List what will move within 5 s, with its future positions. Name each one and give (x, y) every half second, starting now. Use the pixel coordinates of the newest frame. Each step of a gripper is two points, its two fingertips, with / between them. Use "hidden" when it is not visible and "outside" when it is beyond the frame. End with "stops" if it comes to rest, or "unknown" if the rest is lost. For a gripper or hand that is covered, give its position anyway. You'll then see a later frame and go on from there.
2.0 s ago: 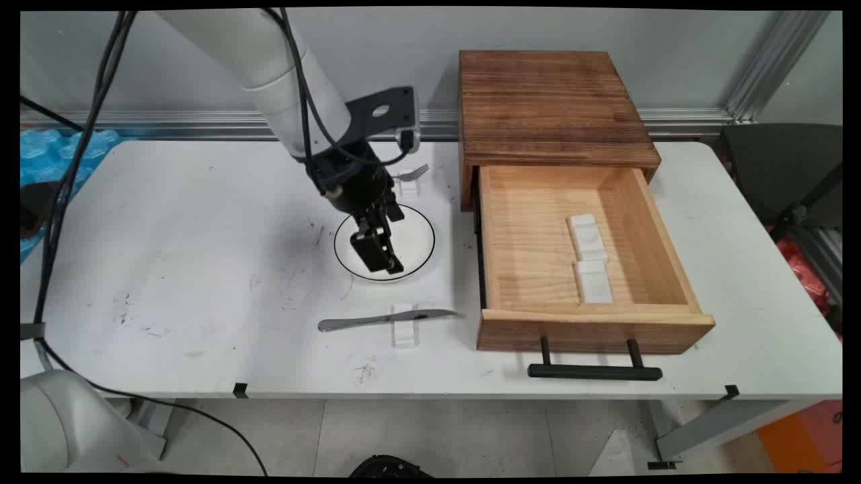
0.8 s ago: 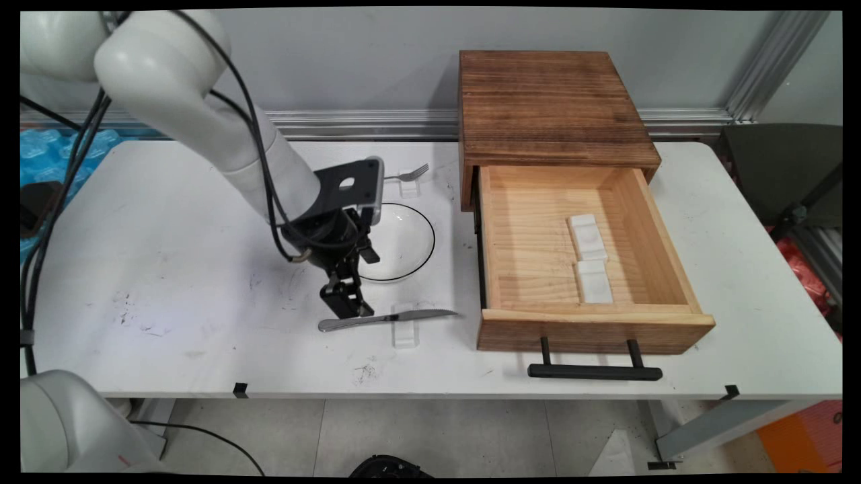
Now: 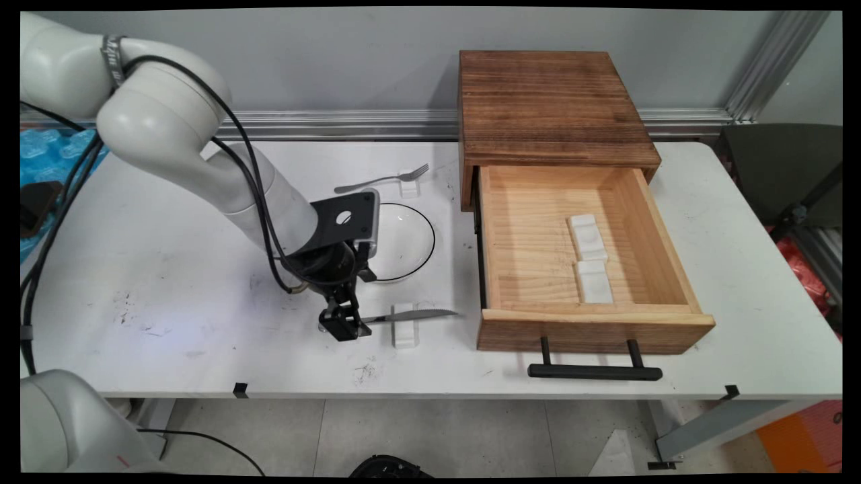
silver table knife: (390, 319) (390, 319) (390, 319) (390, 319) (390, 319) (390, 319) (390, 319) (387, 315) (384, 311) (386, 294) (395, 260)
black robot gripper: (359, 336)/(371, 281) (366, 337)/(378, 284) (372, 339)/(382, 287) (373, 340)/(381, 289) (371, 342)/(380, 291) (371, 341)/(379, 297) (372, 339)/(379, 303) (371, 331)/(376, 304) (369, 322)/(372, 305) (373, 302)/(374, 290) (383, 268)/(383, 257)

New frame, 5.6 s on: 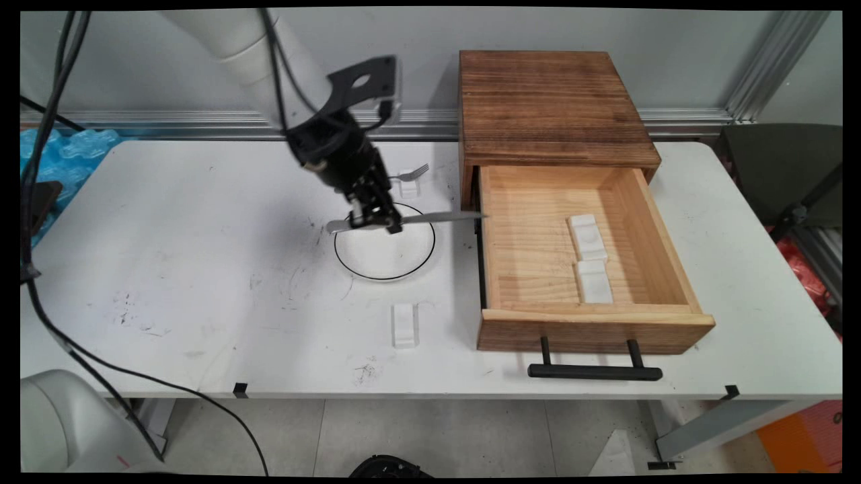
silver table knife: (406, 221) (483, 197) (555, 179) (595, 191) (598, 211) (590, 238) (586, 256) (586, 267) (583, 275) (580, 279) (577, 280)
black robot gripper: (394, 229)/(393, 218) (469, 208)/(466, 196) (540, 191)/(536, 179) (578, 203)/(575, 190) (582, 221)/(579, 209) (576, 246)/(573, 235) (572, 264)/(569, 253) (570, 276)/(567, 265) (568, 284)/(566, 273) stops

